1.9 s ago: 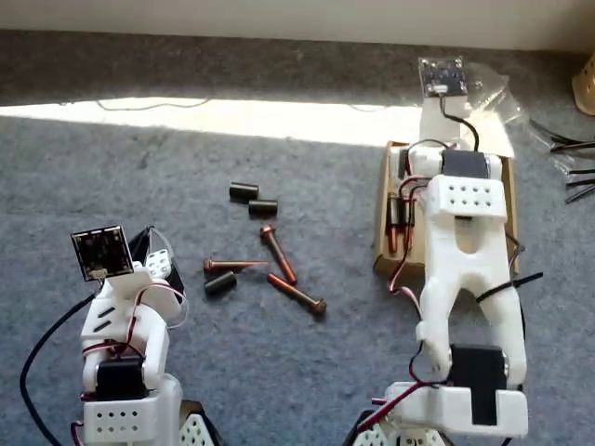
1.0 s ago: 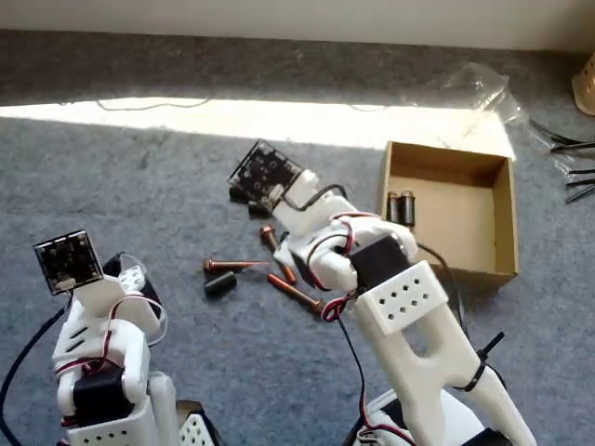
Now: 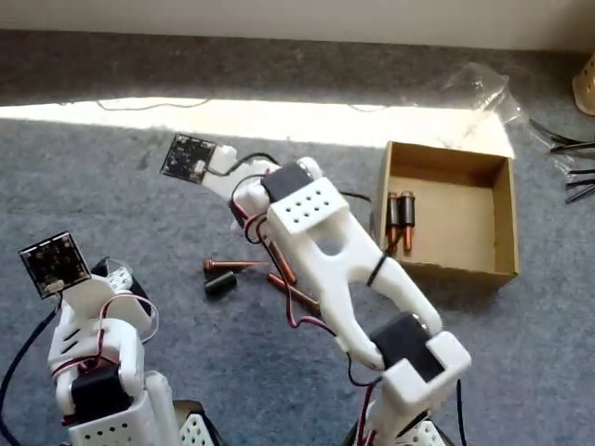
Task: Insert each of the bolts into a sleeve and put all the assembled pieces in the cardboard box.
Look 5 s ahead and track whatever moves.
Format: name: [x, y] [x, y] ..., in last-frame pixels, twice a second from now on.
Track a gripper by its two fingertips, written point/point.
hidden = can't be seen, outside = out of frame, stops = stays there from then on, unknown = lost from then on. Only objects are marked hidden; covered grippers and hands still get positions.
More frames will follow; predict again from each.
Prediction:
black sleeve: hidden hidden [263, 207] [263, 207] [263, 207] hidden hidden hidden hidden [313, 121] [351, 188]
left gripper: [104, 259]/[111, 259] [101, 256]/[108, 256] [102, 257]/[108, 257] [103, 257]/[110, 257] [104, 257]/[110, 257] [106, 258]/[112, 258] [108, 258]/[114, 258] [115, 260]/[122, 260] [132, 263]/[138, 263] [156, 267]/[163, 268] [191, 271]/[197, 273]
right gripper: [252, 228]/[261, 204] [252, 210]/[258, 187] [265, 213]/[271, 190] [261, 218]/[266, 195] [260, 219]/[265, 197] [260, 217]/[267, 199] [260, 216]/[269, 201] [263, 197]/[275, 185] [272, 152]/[287, 141] [306, 130]/[325, 119] [338, 202]/[364, 188]

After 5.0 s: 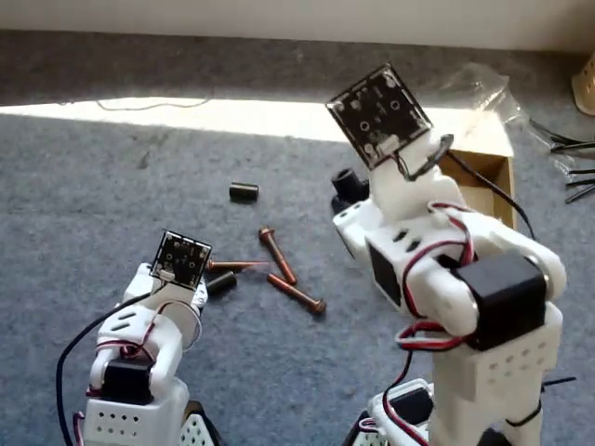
black sleeve: [351, 188] [411, 223] [408, 239] [405, 254] [403, 266] stops
copper bolt: [277, 254] [277, 254] [277, 254] [277, 254] [277, 254] [277, 254] [277, 254] [277, 254] [275, 256] [271, 252] [267, 242]
copper bolt: [297, 295] [297, 295] [297, 295] [297, 295] [297, 295] [297, 295] [297, 295] [297, 295] [295, 296] [291, 299] [287, 302]
left gripper: [191, 271]/[197, 273] [213, 276]/[219, 279] [224, 266]/[233, 268] [234, 255]/[247, 258] [242, 244]/[264, 247] [253, 244]/[286, 241] [257, 245]/[291, 236] [253, 247]/[282, 237] [259, 247]/[276, 240] [262, 242]/[274, 239] [263, 232]/[275, 235]
right gripper: [338, 202]/[364, 188] [397, 233]/[427, 228] [395, 248]/[423, 244] [393, 262]/[419, 260] [390, 273]/[415, 272] stops

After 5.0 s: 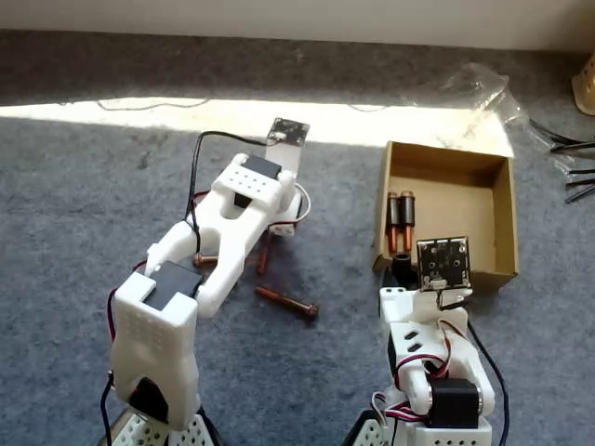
black sleeve: [402, 269] [380, 267] [358, 265] [336, 263] [301, 263] [286, 253] [295, 240] stops
copper bolt: [267, 242] hidden hidden hidden hidden [213, 171] [231, 164] [261, 170] [273, 178] stops
left gripper: [263, 232]/[275, 235] [252, 216]/[265, 219] [241, 199]/[255, 203] [231, 182]/[244, 187] [215, 175]/[233, 179] [204, 165]/[225, 169] [221, 158]/[243, 161] [251, 164]/[274, 166] [263, 172]/[287, 173] stops
right gripper: [389, 276]/[415, 274] [367, 273]/[392, 269] [345, 270]/[369, 264] [324, 267]/[347, 259] [289, 266]/[311, 256] [275, 255]/[297, 245] [282, 240]/[306, 233] stops

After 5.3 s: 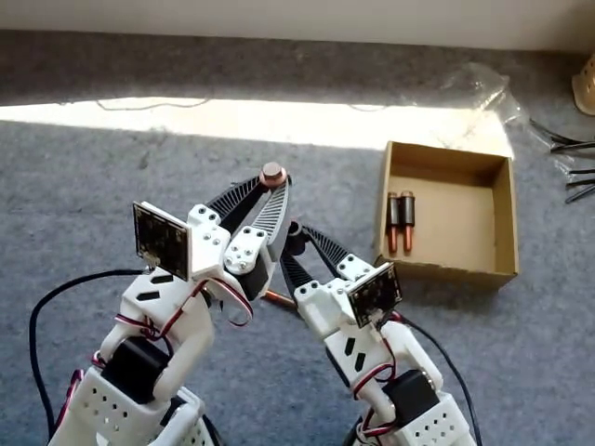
black sleeve: [295, 238] [295, 238] [295, 238] [295, 238] [295, 239] [300, 236] [330, 230] [385, 238] [412, 204] [421, 207] [430, 209]
copper bolt: [272, 181] [282, 187] [289, 203] [294, 223] [296, 238] [300, 235] [329, 227] [385, 234] [413, 203] [421, 209] [430, 215]
left gripper: [263, 177]/[286, 177] [272, 183]/[295, 184] [280, 200]/[301, 201] [279, 202]/[305, 207] [272, 193]/[308, 203] [248, 182]/[287, 190] [161, 174]/[203, 174] [125, 190]/[165, 183] [147, 223]/[180, 216] [148, 224]/[172, 220] [148, 225]/[164, 224]
right gripper: [283, 240]/[305, 230] [283, 240]/[305, 230] [283, 240]/[305, 230] [283, 240]/[306, 231] [283, 240]/[306, 231] [287, 237]/[310, 228] [318, 229]/[341, 222] [373, 239]/[396, 235] [399, 210]/[425, 210] [409, 211]/[434, 211] [419, 211]/[443, 212]

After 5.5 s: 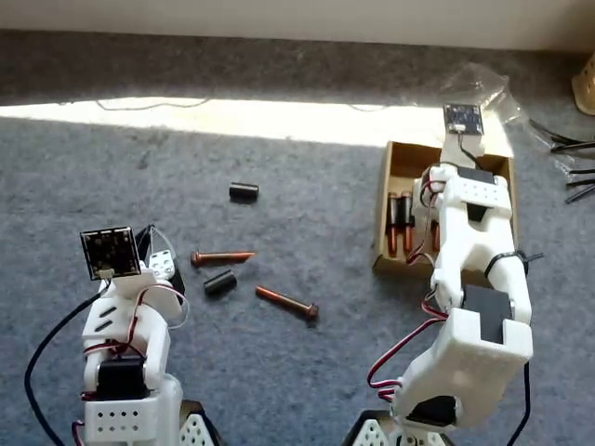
left gripper: [149, 227]/[155, 228] [144, 227]/[150, 228] [139, 228]/[145, 228] [135, 231]/[140, 230] [115, 242]/[122, 242] [109, 248]/[116, 247] [92, 256]/[99, 254] [83, 259]/[89, 257] [73, 264]/[79, 261] [67, 267]/[73, 264] [67, 267]/[73, 264]
right gripper: [429, 212]/[453, 213] [398, 196]/[426, 194] [364, 188]/[395, 182] [318, 215]/[347, 201] [285, 231]/[305, 212] [251, 232]/[263, 208] [232, 260]/[232, 235] [221, 277]/[217, 252] [220, 285]/[213, 261] [220, 290]/[213, 267] [220, 293]/[212, 271]

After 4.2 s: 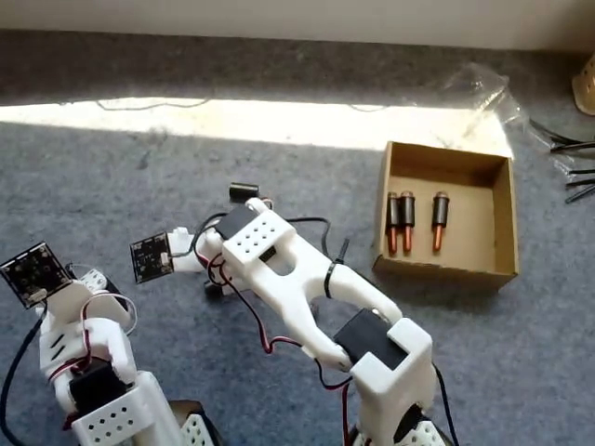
black sleeve: [220, 283] hidden hidden hidden hidden hidden hidden hidden hidden hidden [351, 214]
left gripper: [67, 267]/[73, 264] [67, 267]/[73, 264] [67, 267]/[73, 264] [66, 267]/[73, 264] [66, 267]/[73, 264] [66, 267]/[73, 264] [66, 267]/[73, 264] [66, 267]/[72, 264] [65, 266]/[72, 263] [87, 262]/[93, 261] [109, 259]/[115, 258]
right gripper: [220, 288]/[214, 265] [220, 291]/[213, 268] [221, 295]/[212, 272] [223, 294]/[214, 273] [224, 292]/[217, 276] [224, 290]/[218, 274] [234, 275]/[232, 259] [274, 236]/[281, 220] [309, 234]/[323, 224] [329, 229]/[347, 220] [341, 224]/[363, 216]

